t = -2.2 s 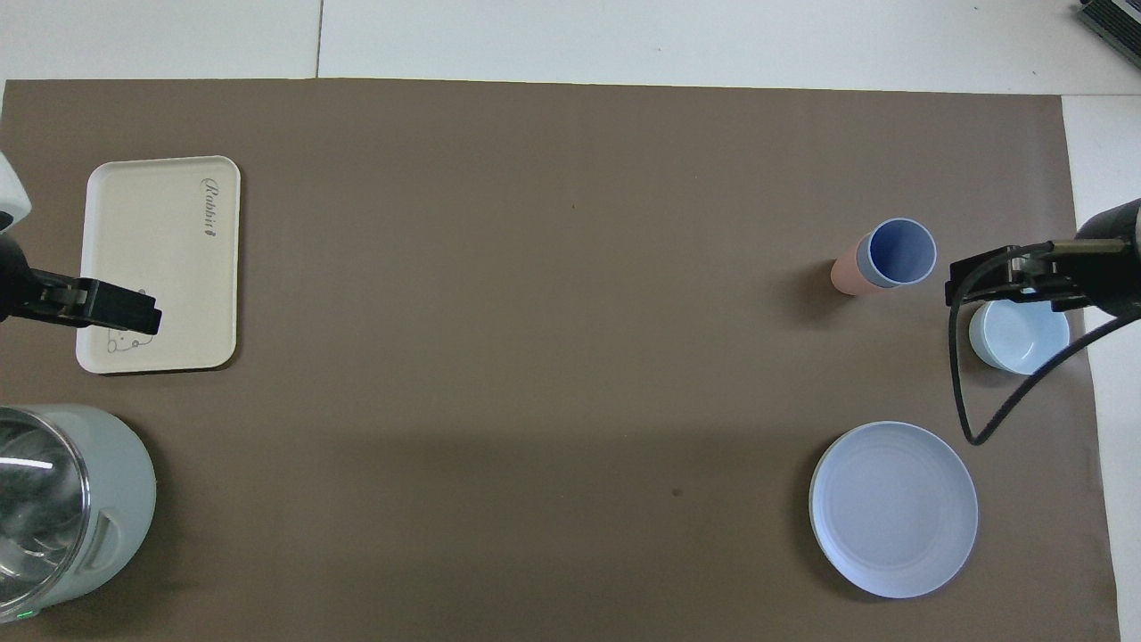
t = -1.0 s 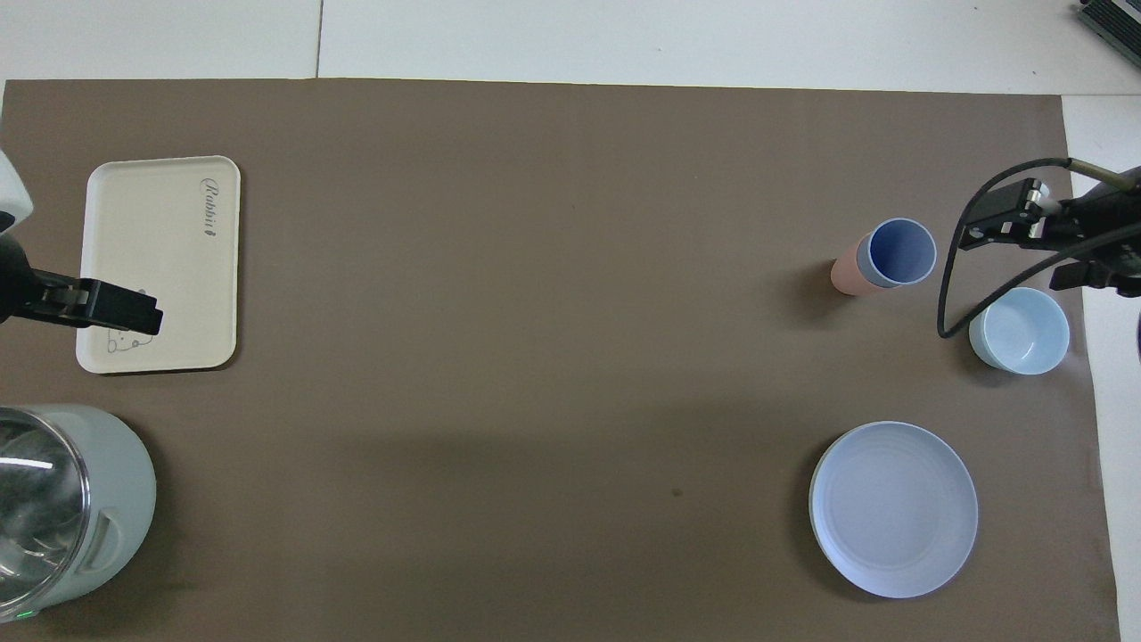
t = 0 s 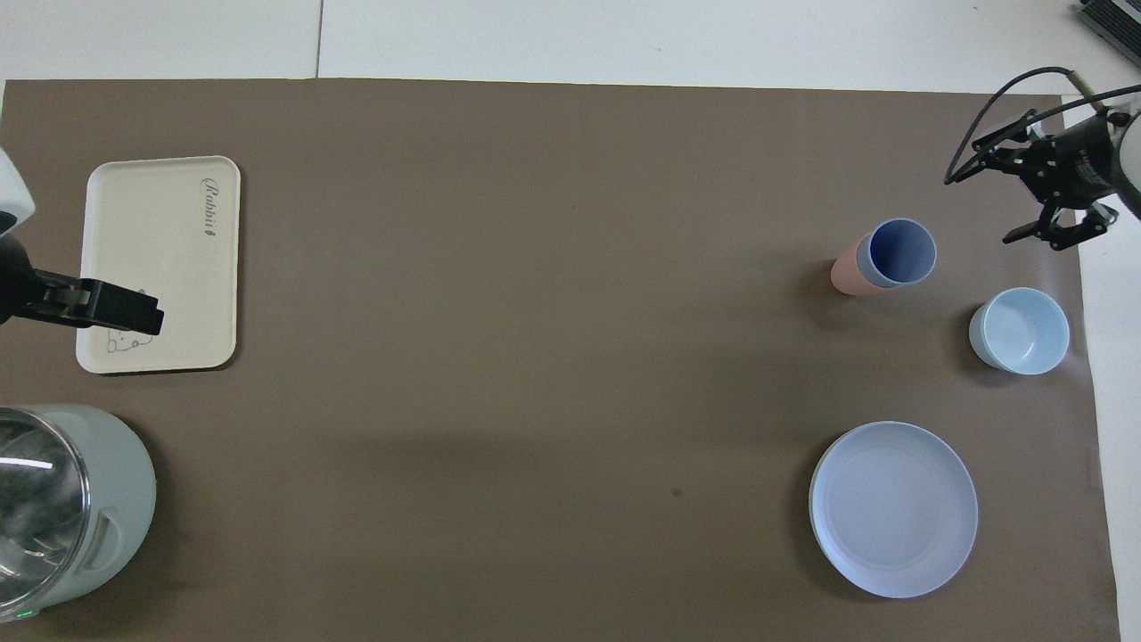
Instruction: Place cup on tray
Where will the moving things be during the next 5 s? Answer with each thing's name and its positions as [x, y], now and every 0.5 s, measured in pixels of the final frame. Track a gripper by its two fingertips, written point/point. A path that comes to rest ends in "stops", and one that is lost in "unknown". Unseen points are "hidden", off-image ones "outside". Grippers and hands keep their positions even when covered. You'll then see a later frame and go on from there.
blue cup: [890, 257] [890, 257] [890, 257] [886, 258] [874, 270] [849, 284] [756, 276] [667, 273] [627, 273] stops
pink cup: [875, 262] [875, 262] [875, 262] [873, 264] [865, 273] [842, 284] [756, 276] [670, 275] [632, 276] stops
robot's left gripper: [154, 321]/[54, 310] [154, 321]/[54, 310] [154, 321]/[54, 310] [154, 321]/[54, 310] [154, 321]/[54, 310] [155, 321]/[55, 310] [156, 317]/[56, 307] [367, 248]/[285, 274] [537, 247]/[472, 276] [620, 283]/[563, 300] [628, 290]/[584, 302]
robot's right gripper: [996, 236]/[954, 179] [948, 259]/[916, 205] [908, 273]/[883, 218] [878, 294]/[861, 239] [848, 305]/[839, 253] [808, 309]/[801, 257] [728, 306]/[718, 252] [666, 309]/[655, 252] [617, 313]/[611, 256] stops

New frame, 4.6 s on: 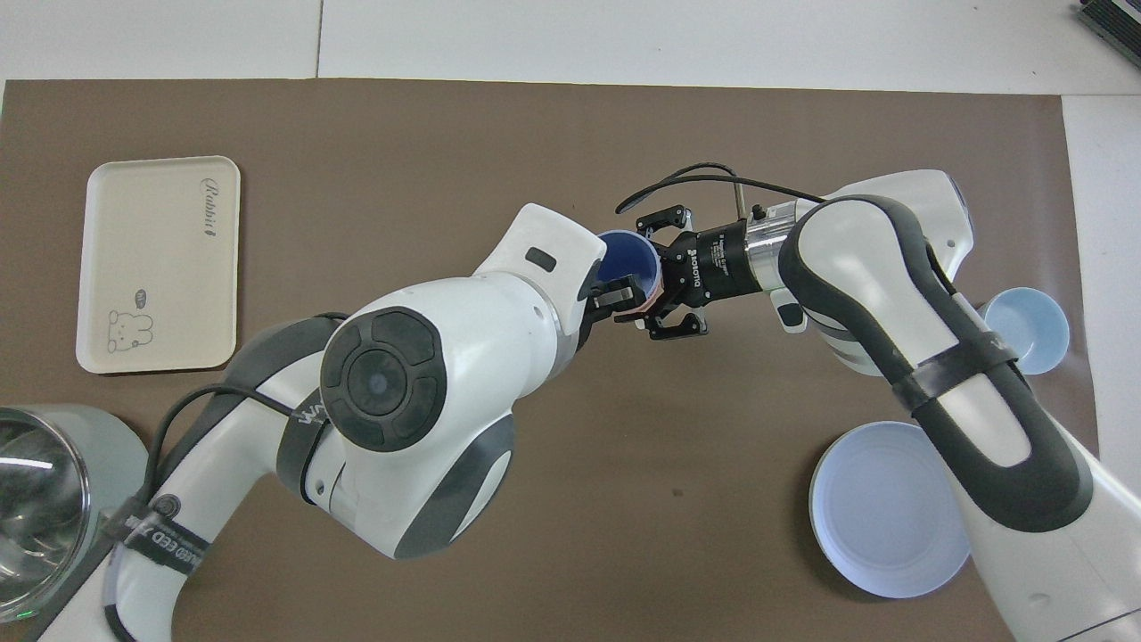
blue cup: [622, 271] [624, 269] [628, 264] [537, 247] [357, 228] [208, 240] [135, 267] [146, 279] [157, 282] stops
pink cup: [628, 275] [628, 275] [637, 269] [684, 254] [756, 243] [812, 254] [843, 268] [843, 271] [845, 271] [855, 271] [868, 268]
robot's left gripper: [625, 285]/[568, 303] [623, 290]/[590, 299] [600, 272]/[595, 274] [499, 251]/[494, 254] [237, 231]/[232, 233] [69, 253]/[65, 255] [104, 274]/[100, 275] [124, 287]/[112, 290] [112, 265]/[46, 270] [126, 281]/[42, 271] [249, 308]/[163, 296]
robot's right gripper: [616, 313]/[610, 255] [617, 312]/[611, 255] [625, 307]/[620, 249] [670, 290]/[669, 233] [754, 282]/[753, 228] [815, 288]/[816, 235] [817, 297]/[819, 246] [821, 298]/[824, 249] [822, 298]/[826, 249] [831, 298]/[835, 249] [838, 296]/[842, 246]

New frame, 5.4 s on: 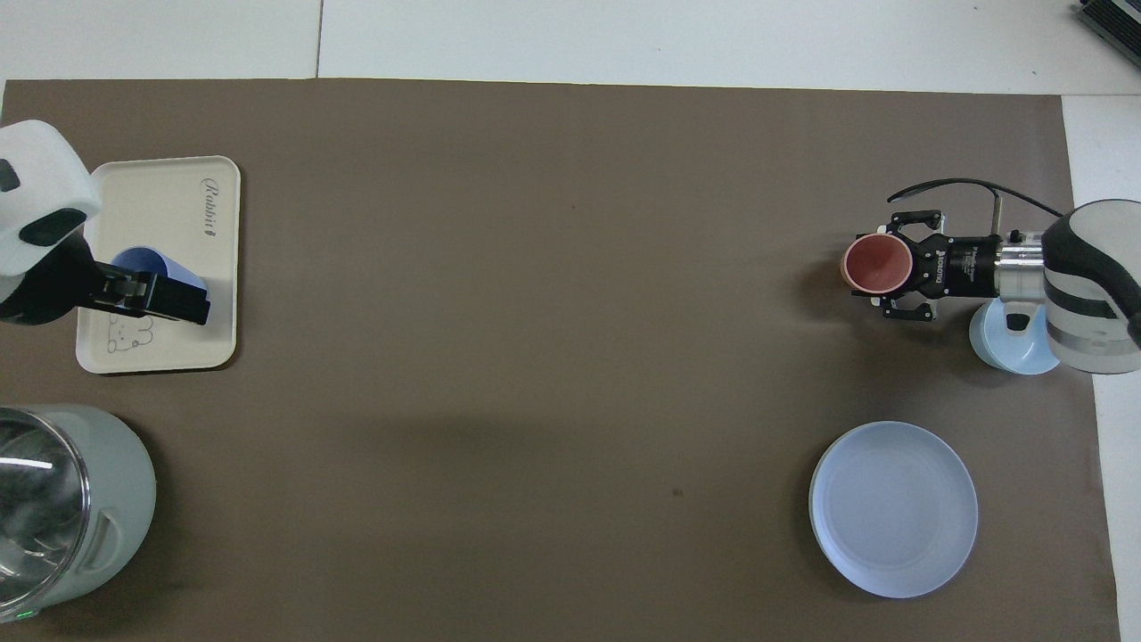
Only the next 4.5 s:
robot's left gripper: [199, 311]/[104, 298] [183, 303]/[91, 287] [183, 303]/[90, 287] [183, 303]/[90, 287] [177, 303]/[84, 288] stops
robot's right gripper: [852, 289]/[856, 239] [871, 304]/[871, 245] [887, 297]/[886, 237] [934, 293]/[921, 234] [1002, 287]/[958, 240] [1031, 290]/[949, 274] [1084, 298]/[984, 284] [1082, 303]/[979, 292] [1071, 297]/[967, 288] [1073, 297]/[969, 287]

